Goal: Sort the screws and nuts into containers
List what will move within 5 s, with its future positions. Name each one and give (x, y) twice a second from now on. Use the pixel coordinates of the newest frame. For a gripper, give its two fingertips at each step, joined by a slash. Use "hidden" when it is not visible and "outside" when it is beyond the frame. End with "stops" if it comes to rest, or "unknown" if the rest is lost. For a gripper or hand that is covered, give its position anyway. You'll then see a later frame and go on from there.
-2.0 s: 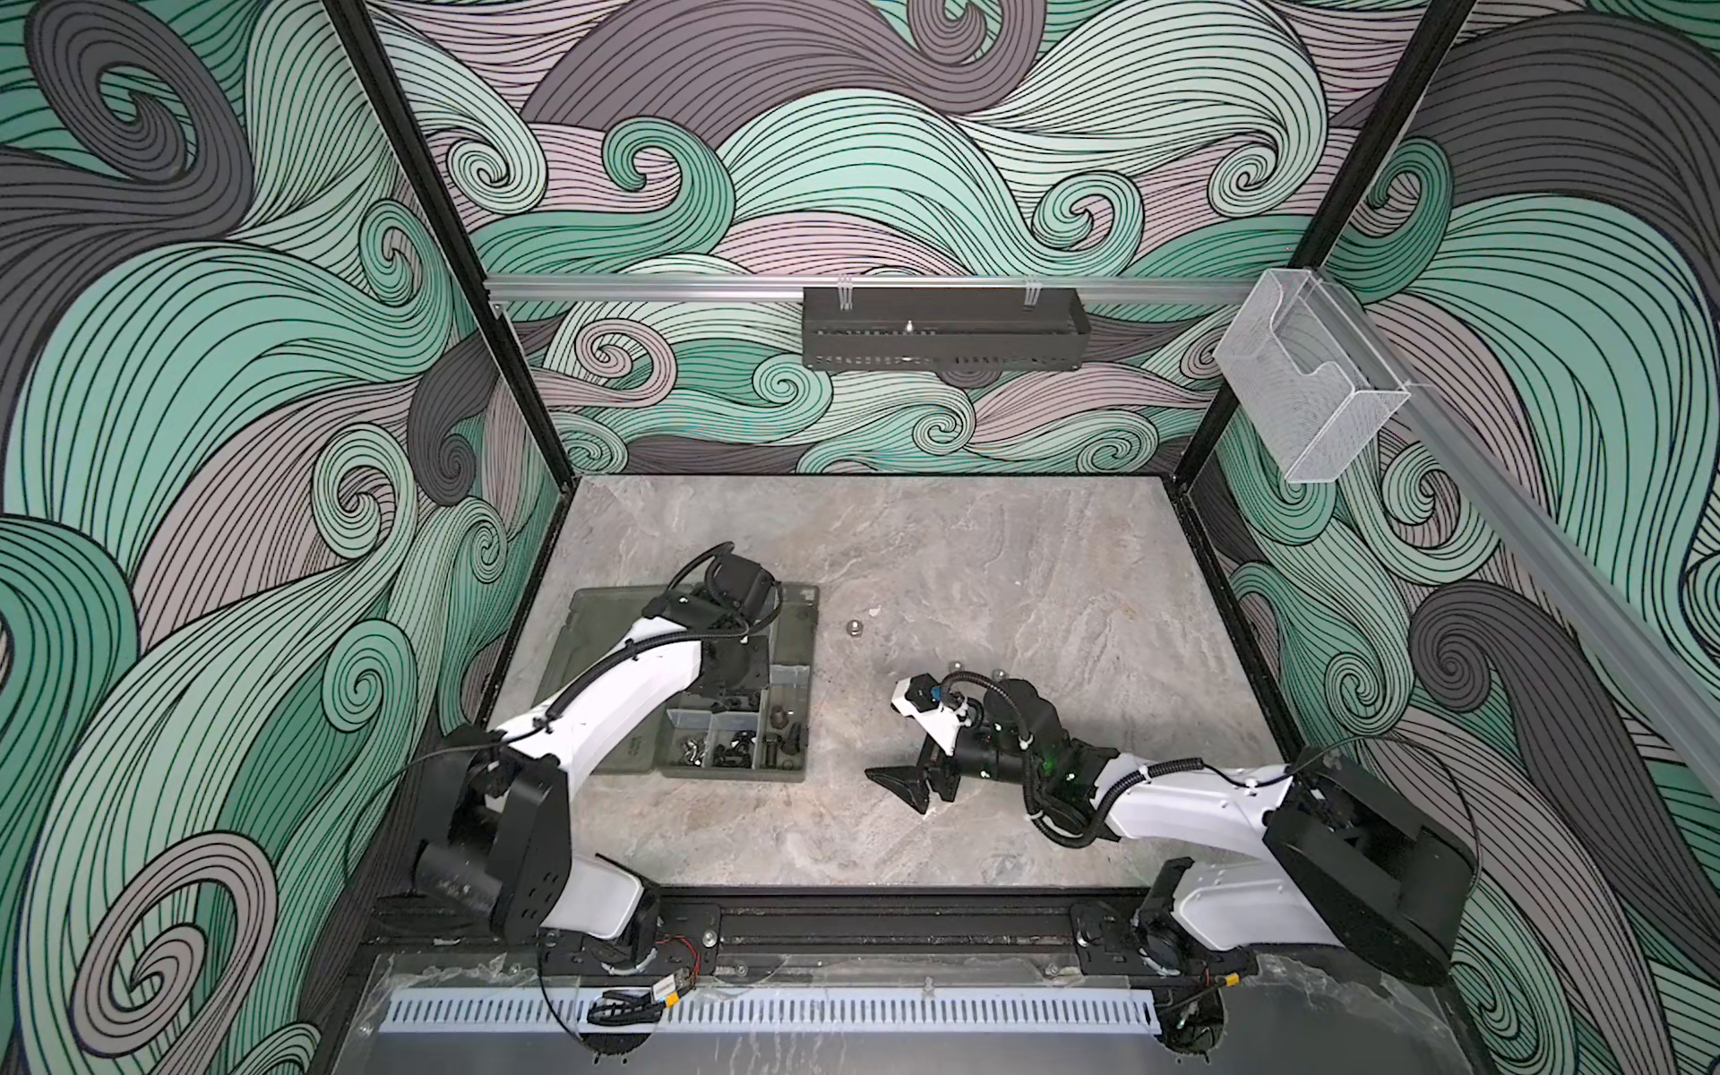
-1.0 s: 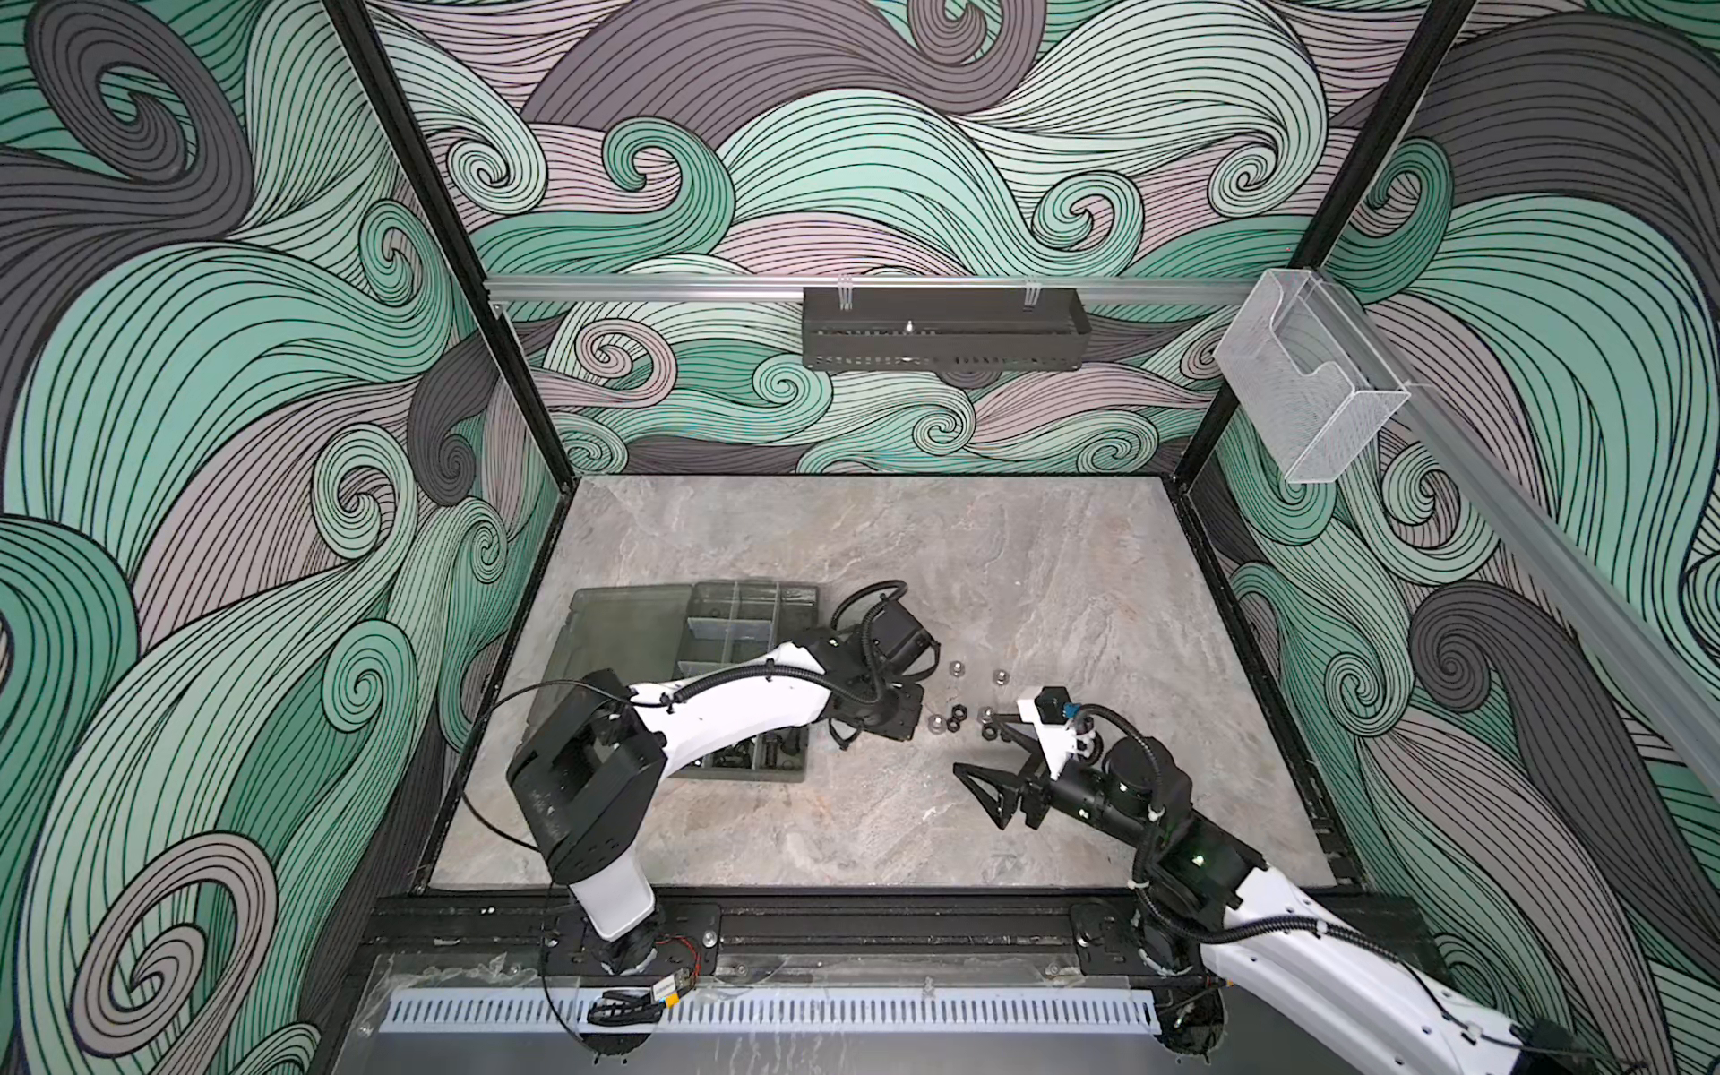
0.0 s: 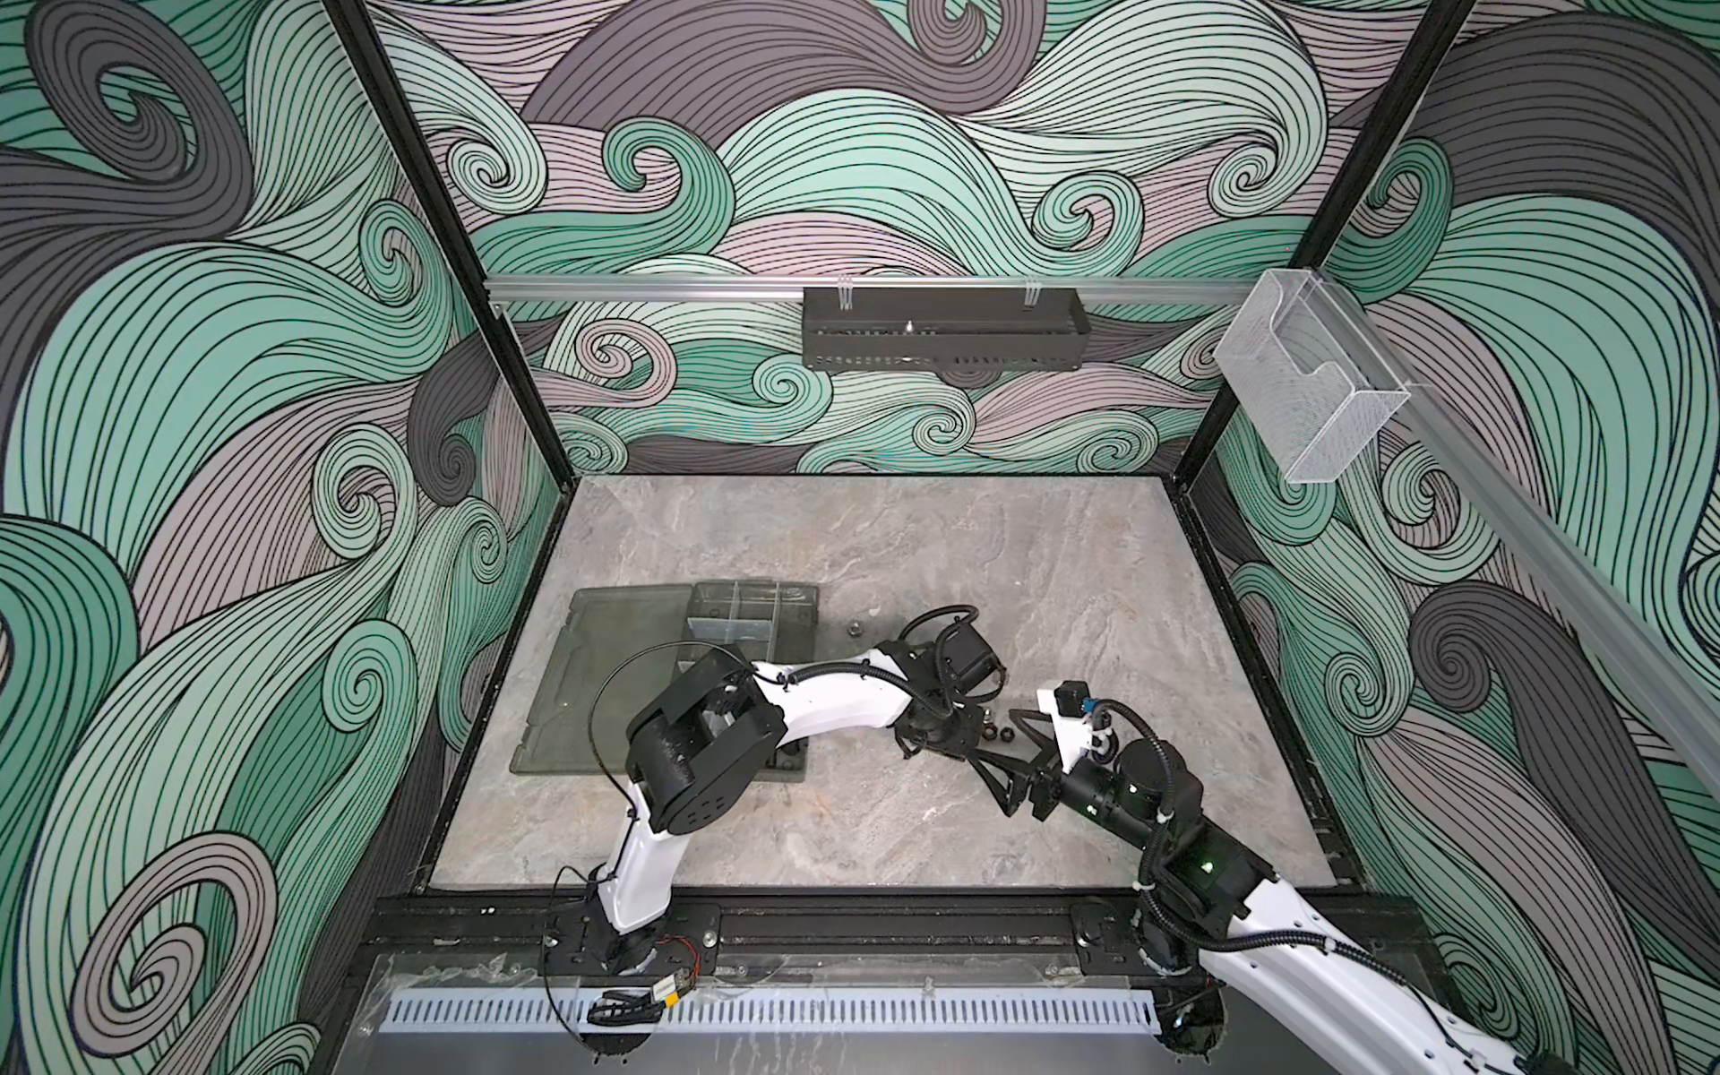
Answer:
robot's left gripper: (949, 742)/(968, 748) (942, 732)/(963, 739) (942, 723)/(960, 729) (937, 720)/(948, 723) (909, 677)/(920, 679) (797, 677)/(808, 677) (733, 687)/(745, 685) (733, 701)/(746, 699) (731, 702)/(749, 700) (732, 696)/(751, 694) (743, 687)/(762, 685)
robot's right gripper: (968, 751)/(1009, 715) (972, 748)/(1013, 712) (973, 747)/(1014, 711) (970, 750)/(1010, 715) (963, 758)/(1004, 723) (924, 792)/(955, 738) (902, 814)/(933, 745) (899, 810)/(931, 740) (900, 803)/(934, 734) (903, 799)/(938, 730) (913, 782)/(954, 719)

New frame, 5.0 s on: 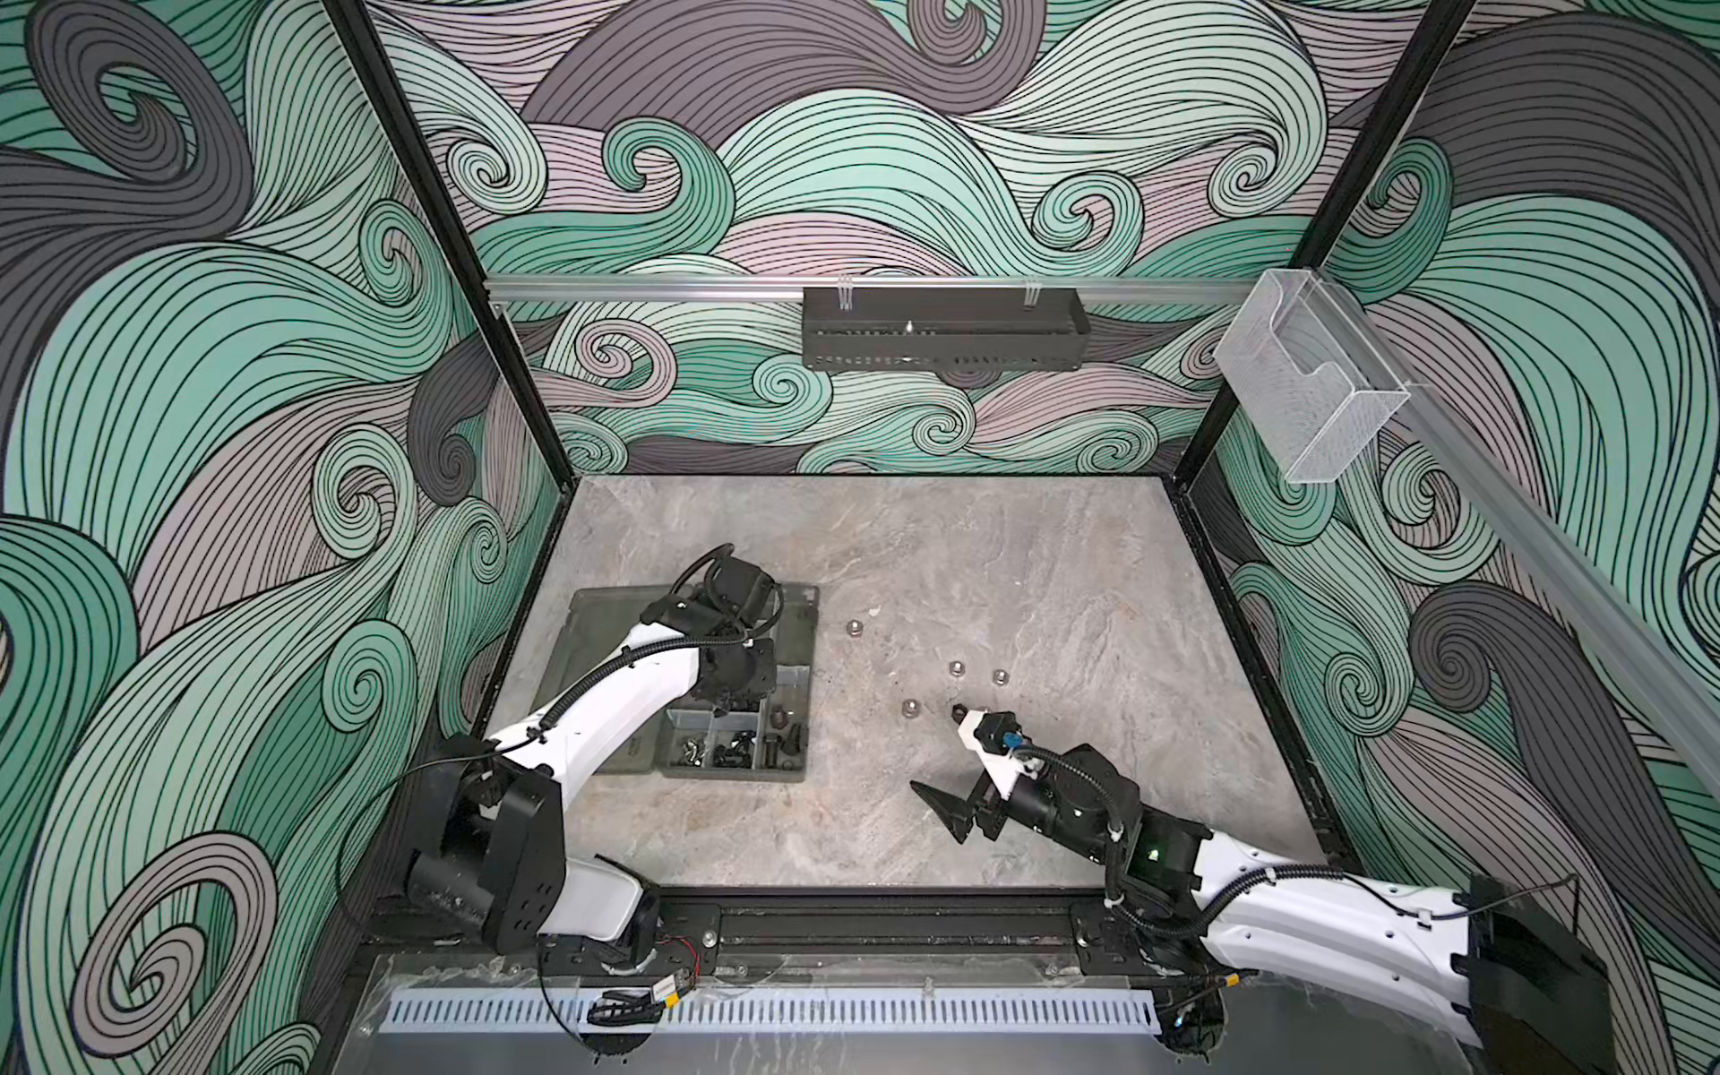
robot's left gripper: (743, 687)/(762, 685) (842, 680)/(860, 682) (941, 694)/(961, 700) (950, 716)/(971, 722) (953, 706)/(970, 711) (941, 707)/(960, 712) (934, 708)/(947, 712) (904, 693)/(918, 696) (775, 680)/(789, 680) (728, 689)/(742, 688) (721, 693)/(740, 692)
robot's right gripper: (913, 782)/(954, 719) (967, 723)/(1018, 693) (992, 709)/(1037, 696) (990, 713)/(1034, 699) (989, 715)/(1032, 700) (986, 716)/(1028, 701) (984, 718)/(1026, 703) (980, 721)/(1021, 706) (947, 756)/(980, 720) (937, 769)/(967, 724) (937, 768)/(967, 723)

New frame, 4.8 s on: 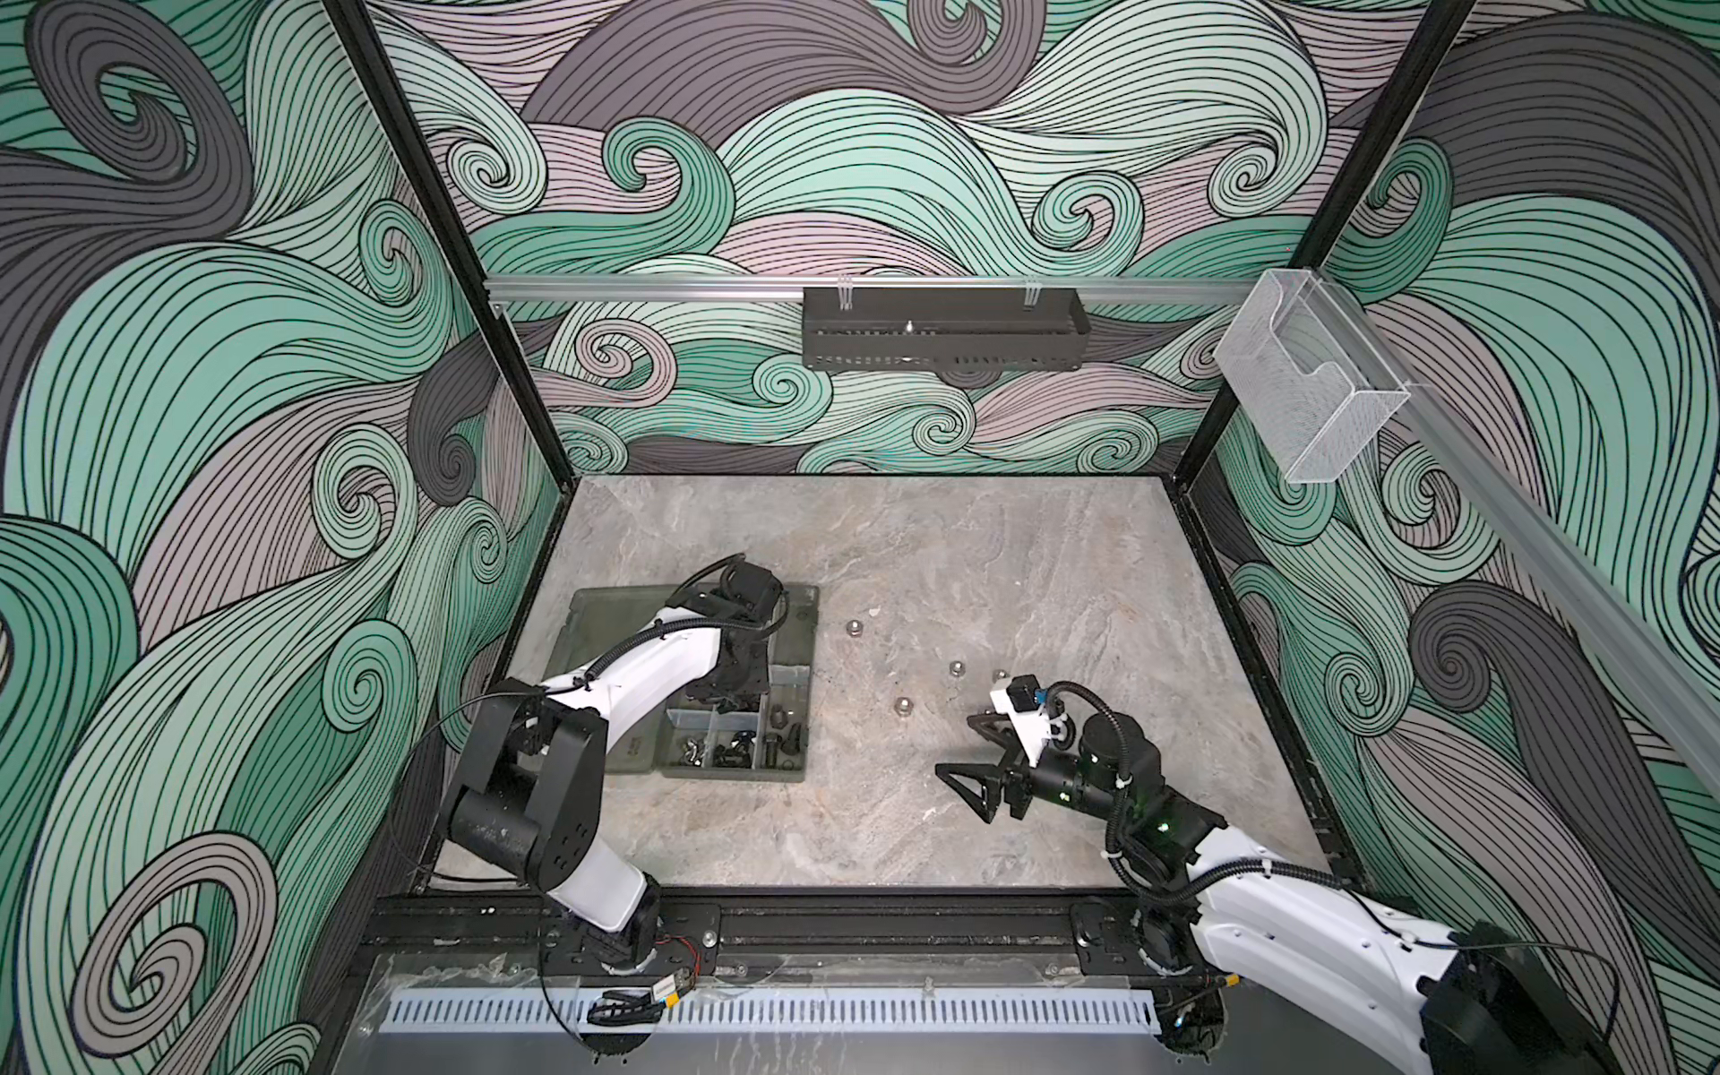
robot's left gripper: (723, 693)/(739, 692) (723, 692)/(742, 690) (752, 679)/(772, 677) (861, 692)/(882, 697) (927, 727)/(948, 736) (964, 729)/(986, 739) (981, 736)/(1005, 747) (977, 727)/(993, 735) (923, 720)/(934, 725) (910, 688)/(920, 692) (816, 666)/(827, 667)
robot's right gripper: (937, 769)/(967, 723) (937, 768)/(967, 722) (938, 762)/(972, 719) (966, 725)/(1010, 701) (998, 744)/(1035, 728) (1000, 757)/(1033, 743) (999, 760)/(1030, 743) (999, 761)/(1029, 744) (999, 759)/(1029, 742) (993, 749)/(1029, 740) (959, 714)/(1001, 696)

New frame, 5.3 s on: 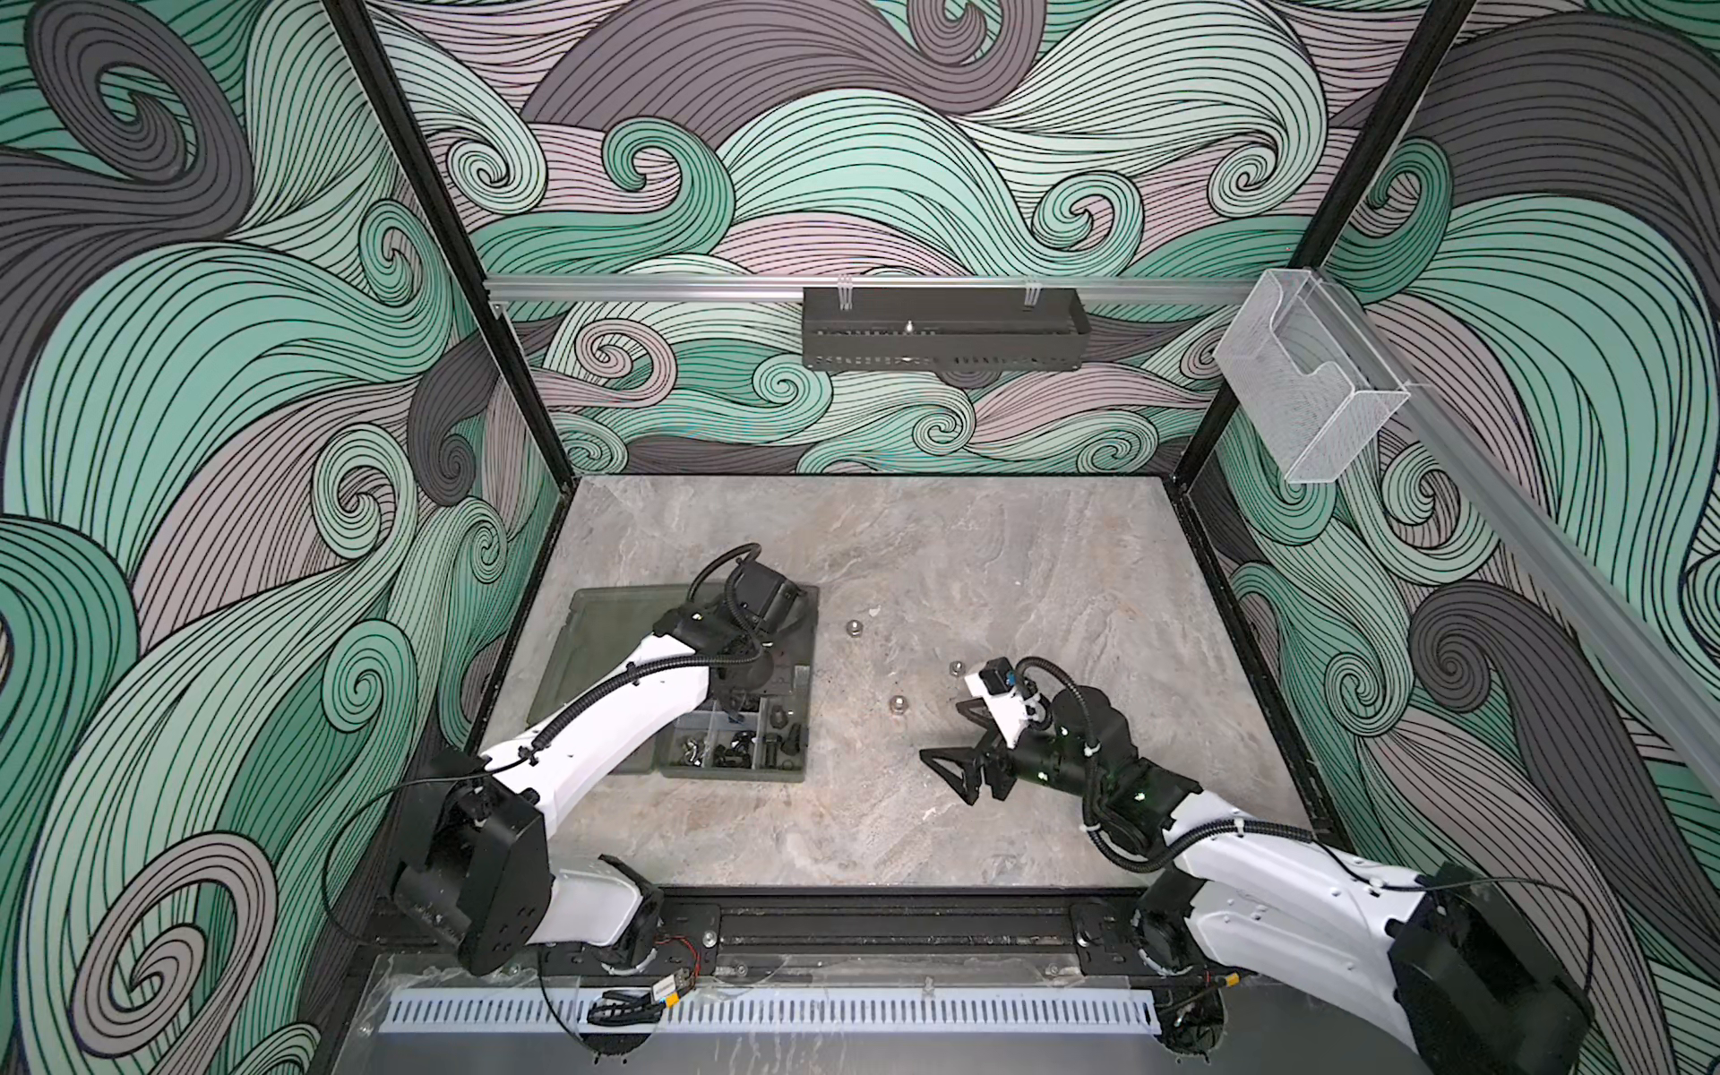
robot's left gripper: (762, 675)/(773, 675) (740, 691)/(750, 691) (734, 701)/(746, 701) (734, 699)/(750, 698) (733, 690)/(752, 689) (747, 688)/(766, 687) (904, 693)/(926, 699) (988, 735)/(1011, 742) (997, 738)/(1021, 745) (998, 731)/(1018, 737) (979, 724)/(995, 730)
robot's right gripper: (923, 752)/(958, 708) (916, 757)/(949, 705) (914, 759)/(946, 706) (915, 757)/(948, 704) (915, 758)/(948, 705) (918, 761)/(953, 710) (977, 743)/(1024, 726) (1006, 777)/(1052, 771) stops

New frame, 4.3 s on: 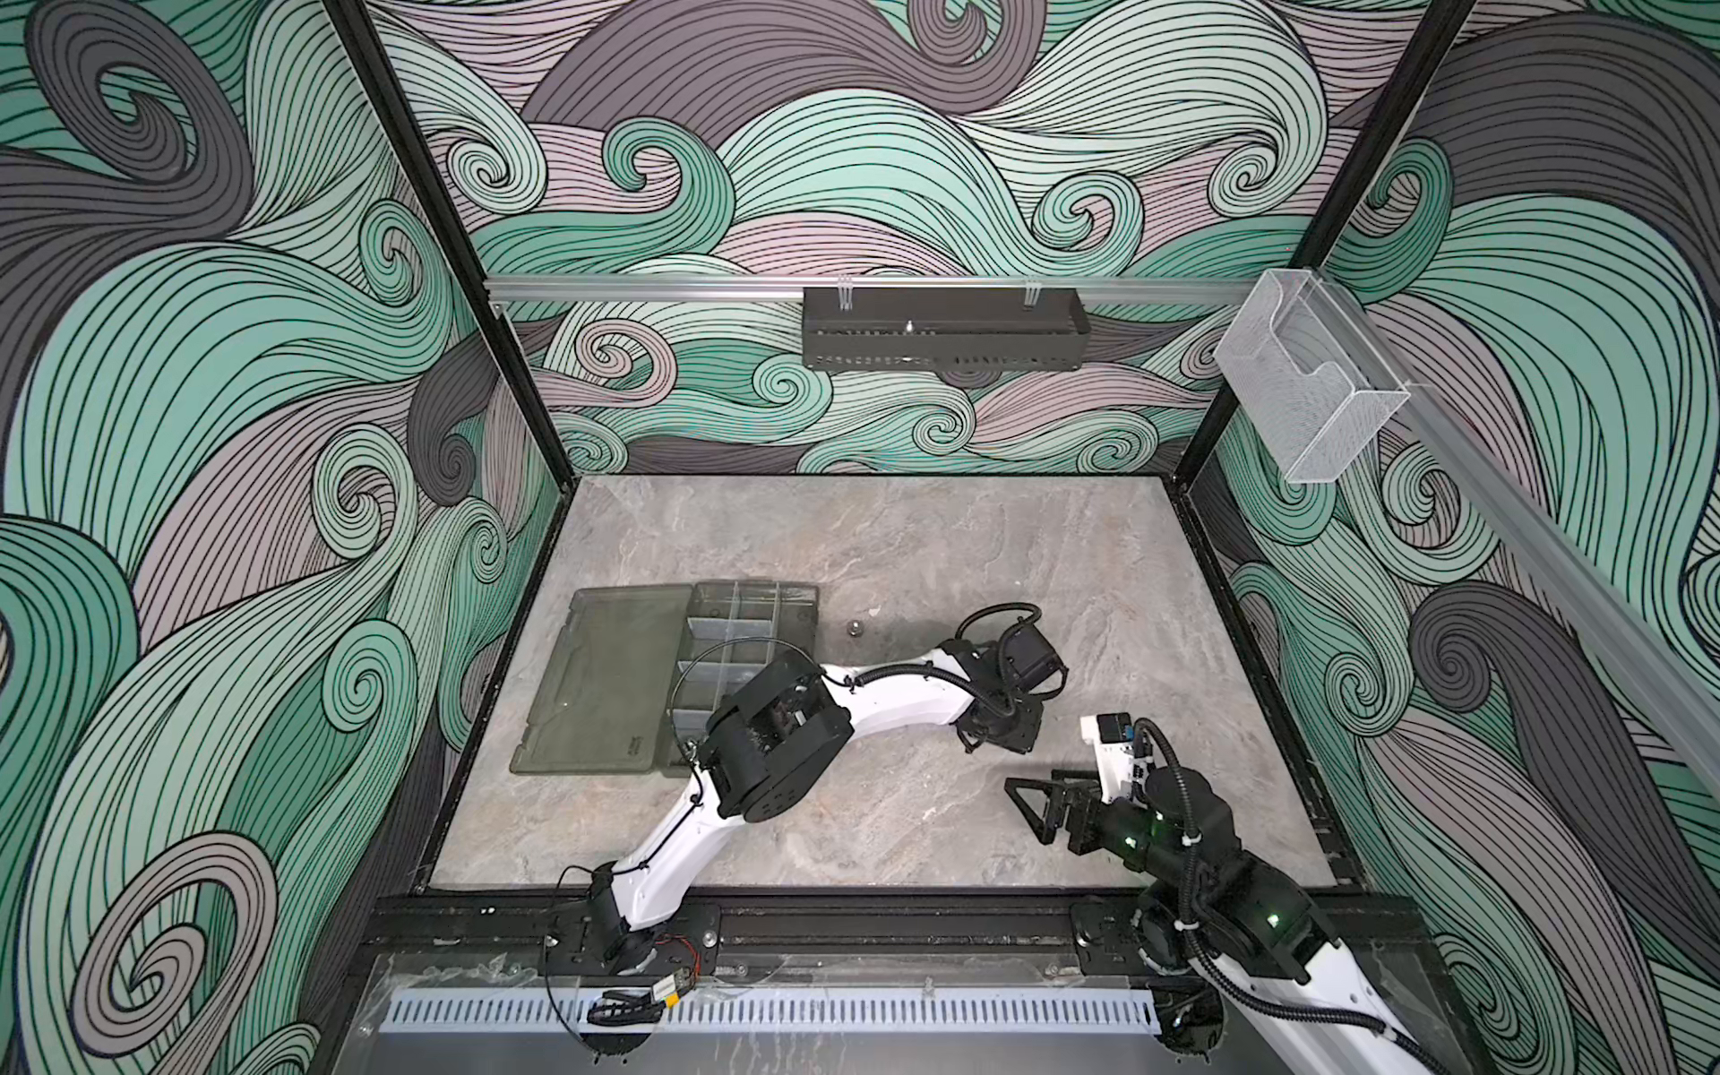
robot's left gripper: (1004, 733)/(1026, 740) (988, 728)/(1000, 732) (977, 719)/(995, 726) (971, 718)/(981, 722) (898, 705)/(907, 708) (787, 680)/(797, 681) (725, 694)/(736, 693) (729, 704)/(743, 703) (734, 688)/(754, 687) (804, 685)/(827, 688) (875, 704)/(900, 711)
robot's right gripper: (1007, 784)/(1052, 777) (1007, 785)/(1051, 778) (1006, 786)/(1050, 779) (1006, 787)/(1050, 780) (987, 782)/(1034, 774) (932, 723)/(975, 695) (901, 753)/(935, 705) (899, 747)/(933, 696) (898, 750)/(931, 697) (895, 748)/(928, 696) (938, 714)/(982, 678)

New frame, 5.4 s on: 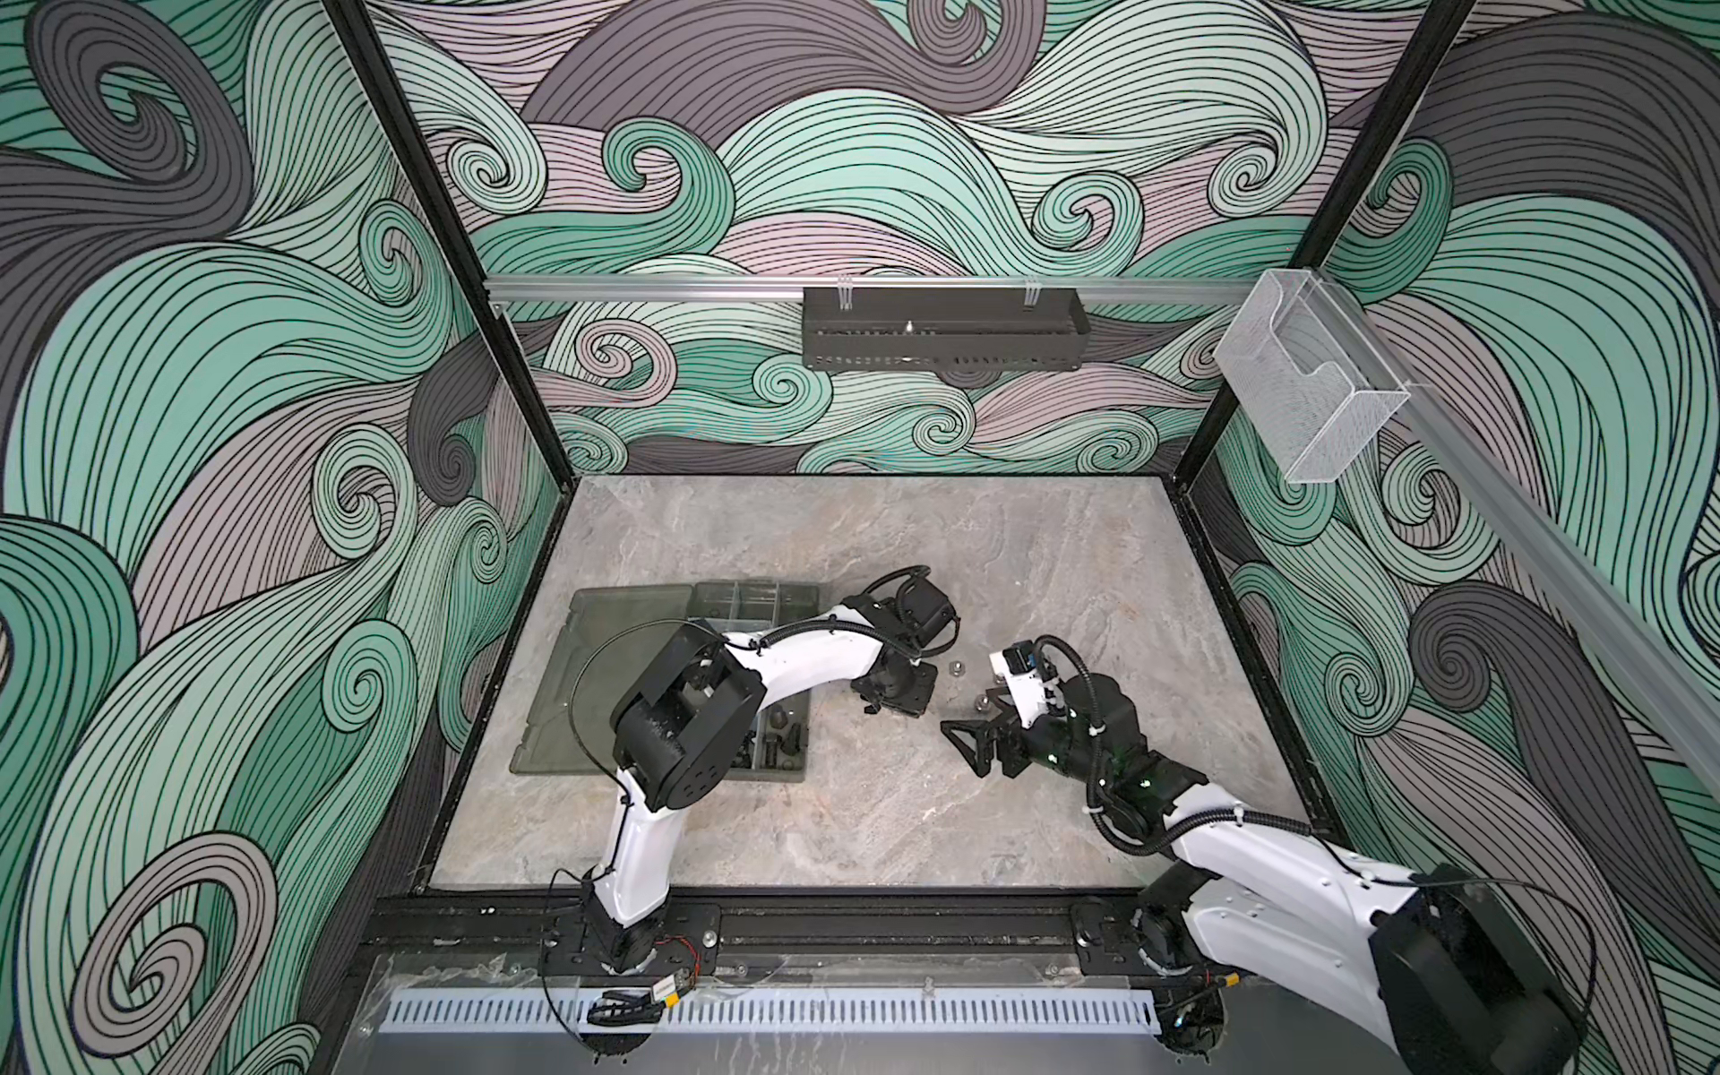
robot's left gripper: (893, 698)/(917, 706) (887, 706)/(908, 715) (889, 706)/(908, 714) (890, 706)/(902, 710) (888, 694)/(901, 698) (880, 688)/(893, 692) (812, 667)/(826, 668) (713, 675)/(727, 674) (696, 687)/(710, 684) (696, 705)/(709, 701) (693, 705)/(706, 702)
robot's right gripper: (943, 725)/(987, 695) (940, 727)/(983, 697) (938, 727)/(981, 698) (935, 728)/(976, 698) (933, 729)/(973, 700) (926, 732)/(964, 700) (893, 769)/(921, 715) (883, 768)/(914, 707) stops

